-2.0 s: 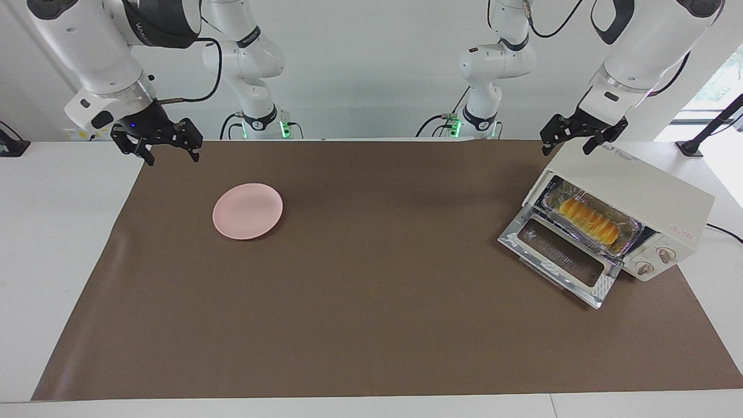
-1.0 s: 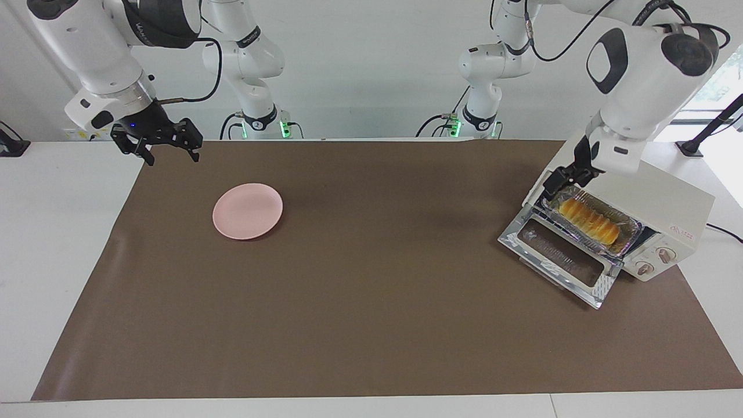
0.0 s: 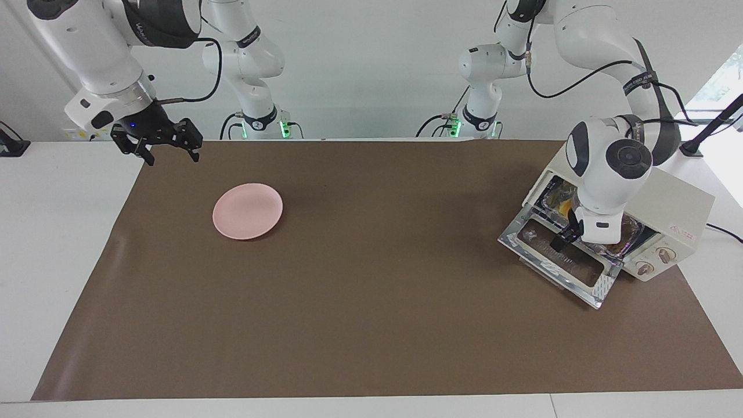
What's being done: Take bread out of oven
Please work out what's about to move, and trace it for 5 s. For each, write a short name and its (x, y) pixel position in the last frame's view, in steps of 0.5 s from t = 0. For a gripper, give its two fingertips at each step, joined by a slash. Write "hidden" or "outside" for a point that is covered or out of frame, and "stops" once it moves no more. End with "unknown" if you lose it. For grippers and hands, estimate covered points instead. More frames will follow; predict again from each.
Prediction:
foil tray: (589, 219) (588, 222) (582, 231) (535, 246) (427, 232) (396, 234) (394, 241) stops
yellow ridged bread loaf: (589, 221) (587, 224) (580, 233) (530, 249) (423, 236) (395, 239) (395, 247) stops
robot's left gripper: (560, 249)/(584, 229) (557, 245)/(574, 229) (557, 233)/(559, 231) (501, 246)/(501, 246) (396, 221)/(397, 221) (372, 231)/(372, 231) (373, 240)/(396, 237) (490, 208)/(525, 197) (526, 158)/(561, 150) (525, 149)/(561, 143) (536, 148)/(573, 145)
robot's right gripper: (153, 162)/(195, 159) (153, 162)/(195, 159) (153, 162)/(195, 159) (153, 162)/(195, 159) (154, 162)/(195, 158) (154, 162)/(195, 158) (153, 161)/(194, 158) (183, 162)/(225, 161) (263, 194)/(300, 198) (328, 219)/(360, 228) (343, 237)/(374, 246)

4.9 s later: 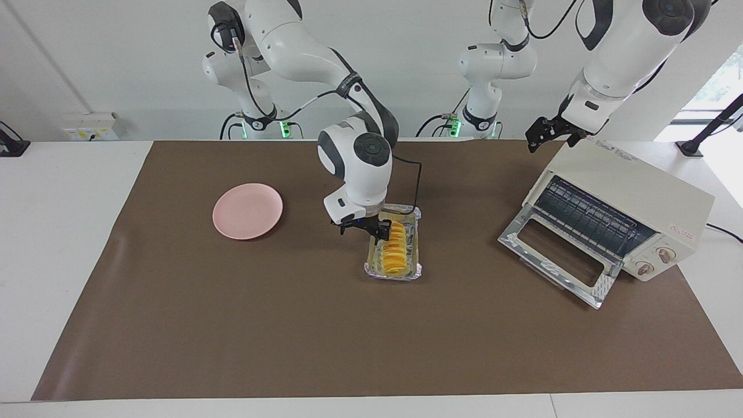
foil tray: (394, 243) (393, 243) (393, 242) (391, 243) (366, 251) (298, 270) (255, 288) (242, 299) stops
yellow ridged bread loaf: (395, 248) (394, 248) (393, 248) (389, 249) (363, 257) (297, 276) (256, 295) (246, 306) stops
robot's right gripper: (343, 234)/(374, 243) (346, 244)/(377, 248) (350, 246)/(375, 247) (365, 248)/(365, 248) (349, 249)/(350, 249) (269, 272)/(270, 272) (222, 297)/(222, 297) (218, 305)/(218, 305) (208, 304)/(227, 301) (200, 288)/(238, 282) (217, 297)/(255, 291)

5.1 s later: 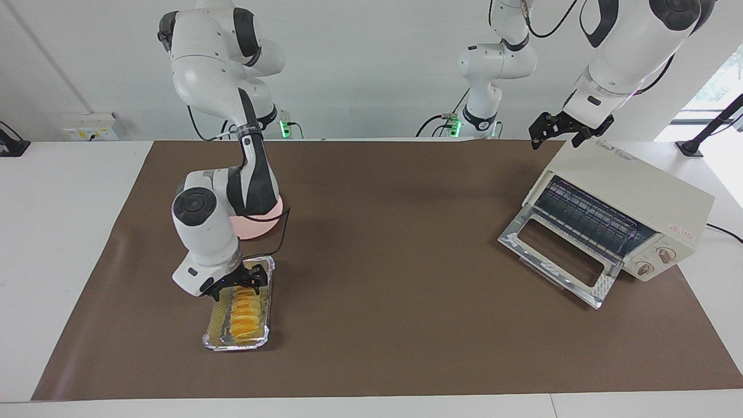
yellow ridged bread loaf: (246, 309) (246, 309) (246, 309) (245, 309) (244, 304) (242, 292) (238, 253) (242, 218) (252, 209) (260, 212) (262, 212)
robot's right gripper: (218, 298)/(255, 293) (220, 304)/(256, 299) (228, 307)/(258, 304) (238, 310)/(253, 309) (242, 307)/(247, 306) (240, 295)/(245, 294) (234, 252)/(239, 252) (241, 212)/(245, 212) (253, 209)/(257, 209) (259, 213)/(262, 213) (250, 212)/(269, 210)

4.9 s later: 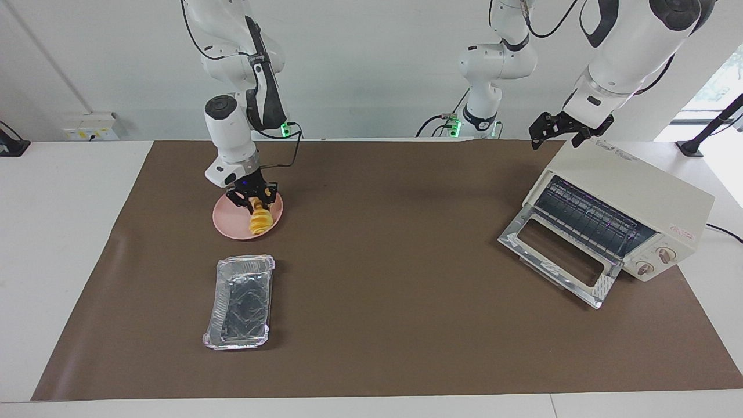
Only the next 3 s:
robot's right gripper: (253, 213)/(267, 212) (228, 203)/(261, 199) (183, 184)/(222, 178) (175, 160)/(215, 154) (154, 145)/(196, 140) (153, 157)/(195, 152) (148, 155)/(190, 151)

